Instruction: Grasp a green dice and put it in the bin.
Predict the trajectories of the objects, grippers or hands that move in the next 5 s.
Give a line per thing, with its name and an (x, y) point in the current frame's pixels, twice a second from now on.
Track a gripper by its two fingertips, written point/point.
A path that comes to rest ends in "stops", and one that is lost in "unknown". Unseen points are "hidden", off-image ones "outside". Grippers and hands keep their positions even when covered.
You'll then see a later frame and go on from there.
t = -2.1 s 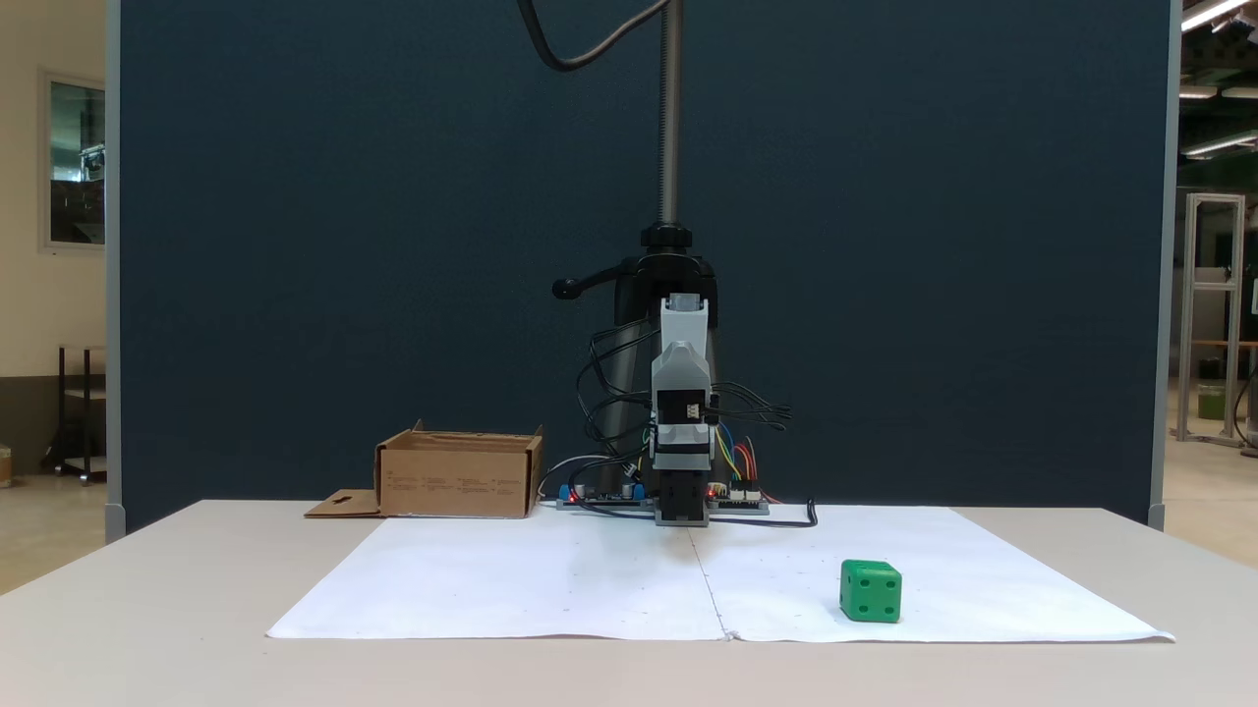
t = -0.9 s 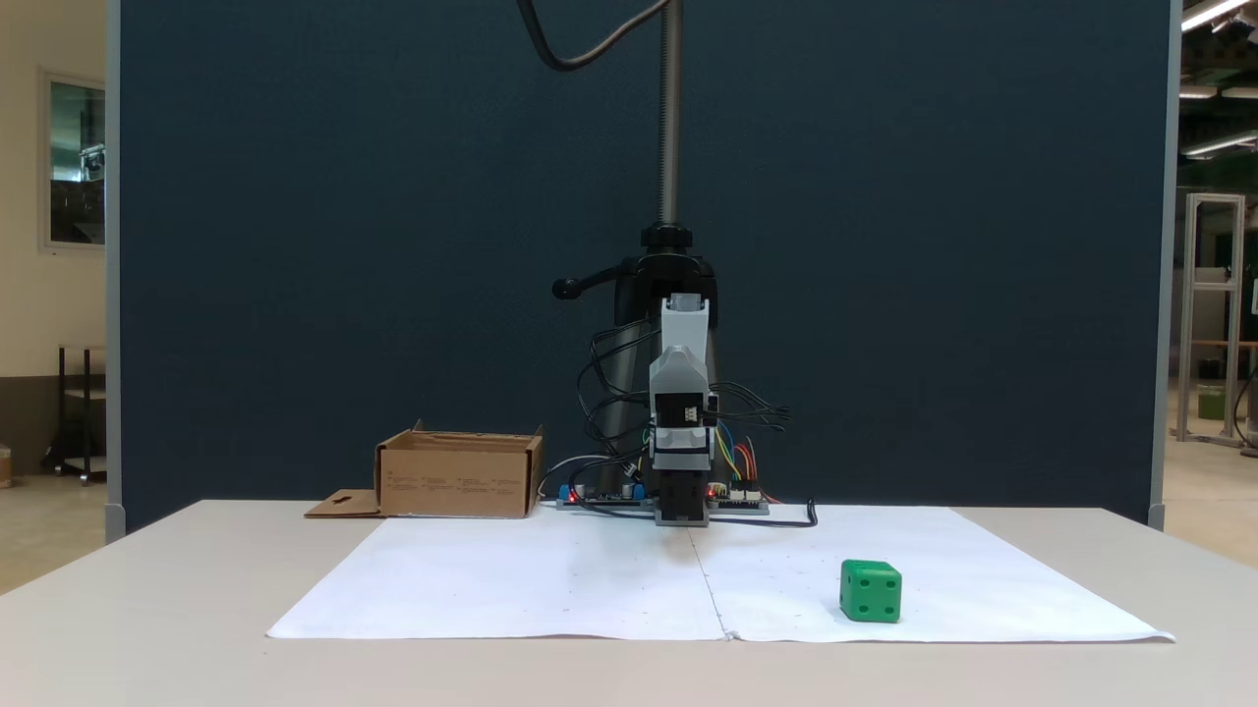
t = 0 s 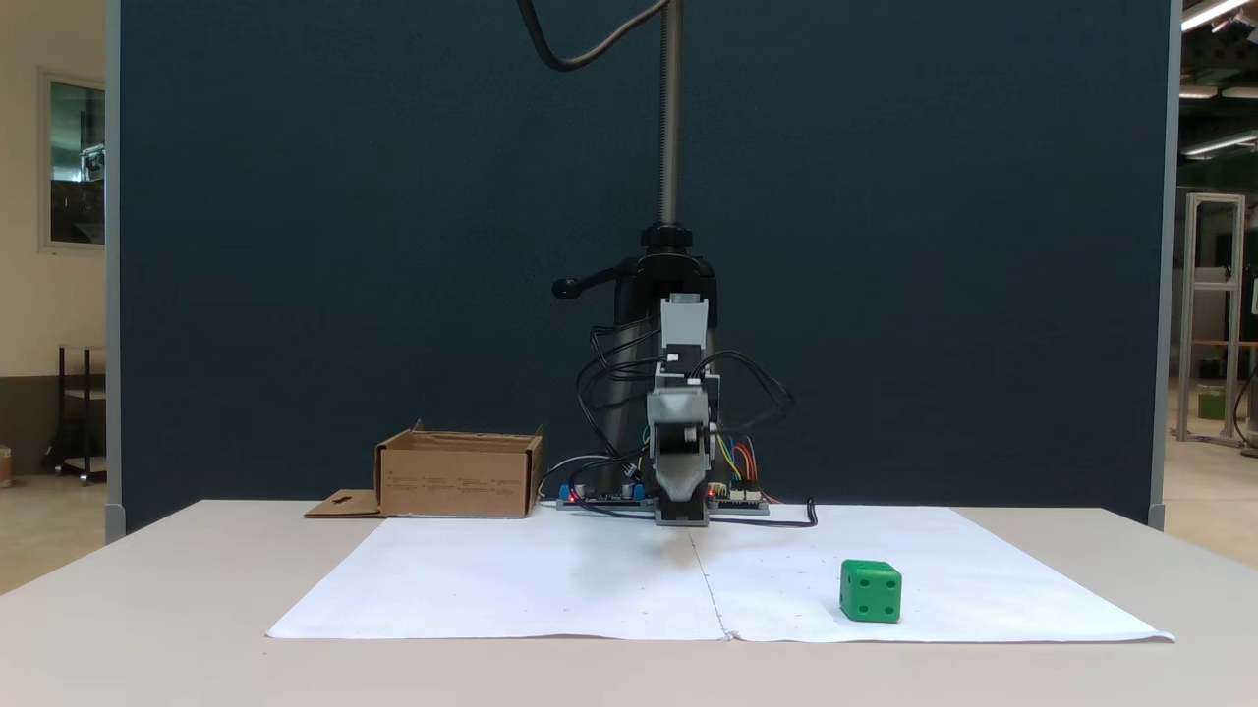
green dice: (871, 591) (871, 591) (871, 591) (871, 591) (871, 591) (871, 591) (871, 591) (871, 591) (871, 591) (871, 591) (781, 536)
gripper: (688, 325)/(686, 390) (698, 319)/(696, 382) (788, 359)/(759, 404) (936, 363)/(880, 409) (991, 478)/(921, 510) (989, 521)/(918, 547) (991, 553)/(918, 574) (995, 572)/(920, 591) (1011, 576)/(934, 596) (1010, 590)/(933, 609) (977, 604)/(930, 615)

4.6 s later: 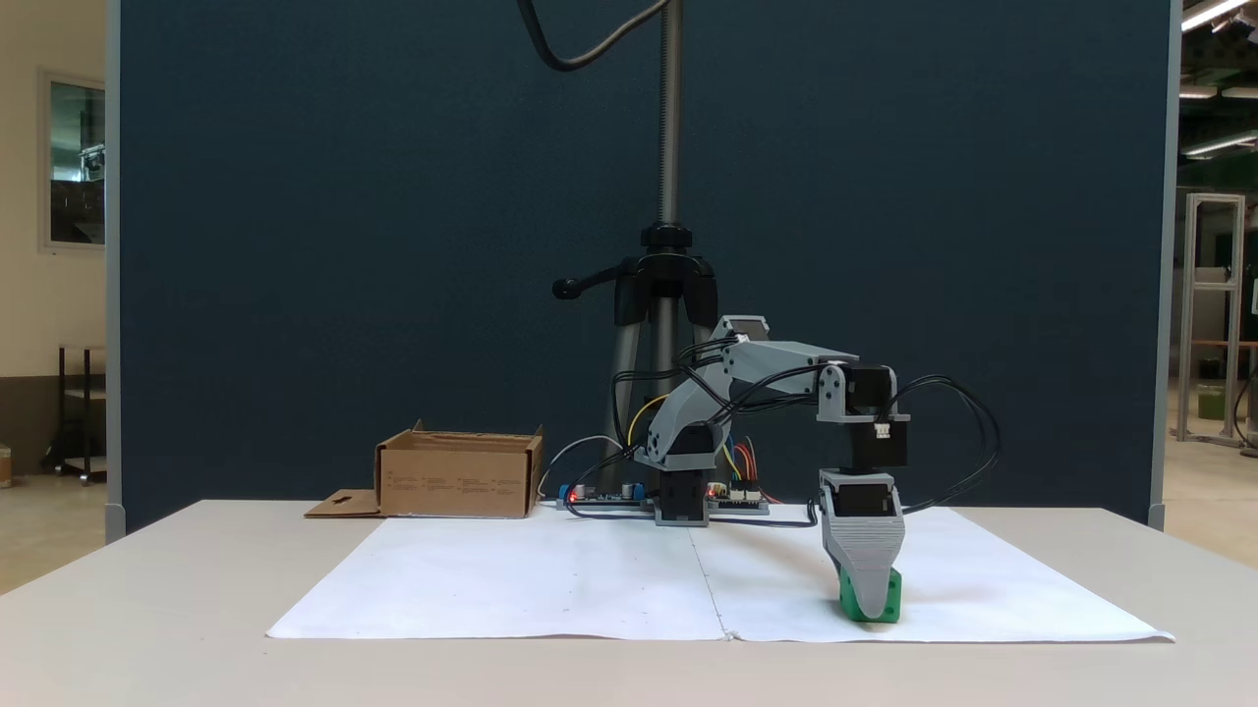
green dice: (871, 591) (758, 522) (646, 452) (537, 390) (462, 372) (462, 412) hidden hidden hidden hidden hidden
gripper: (1006, 591)/(929, 610) (966, 607)/(928, 617) (793, 486)/(766, 505) (442, 320)/(453, 347) (380, 328)/(399, 346) (397, 414)/(409, 426) (394, 427)/(419, 449) (359, 286)/(388, 329) (458, 198)/(479, 265) (659, 342)/(661, 401) (708, 371)/(704, 433)

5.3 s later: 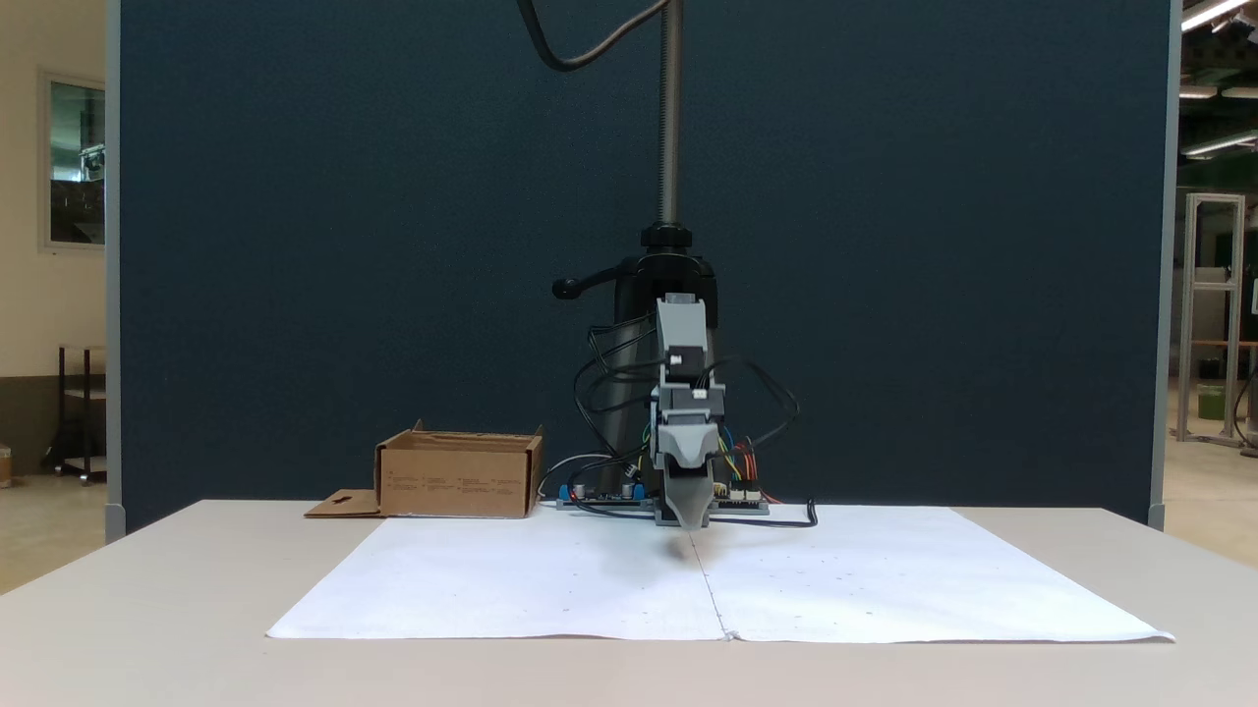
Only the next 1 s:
gripper: (708, 381)/(704, 443) (698, 396)/(701, 458) (684, 340)/(688, 401)

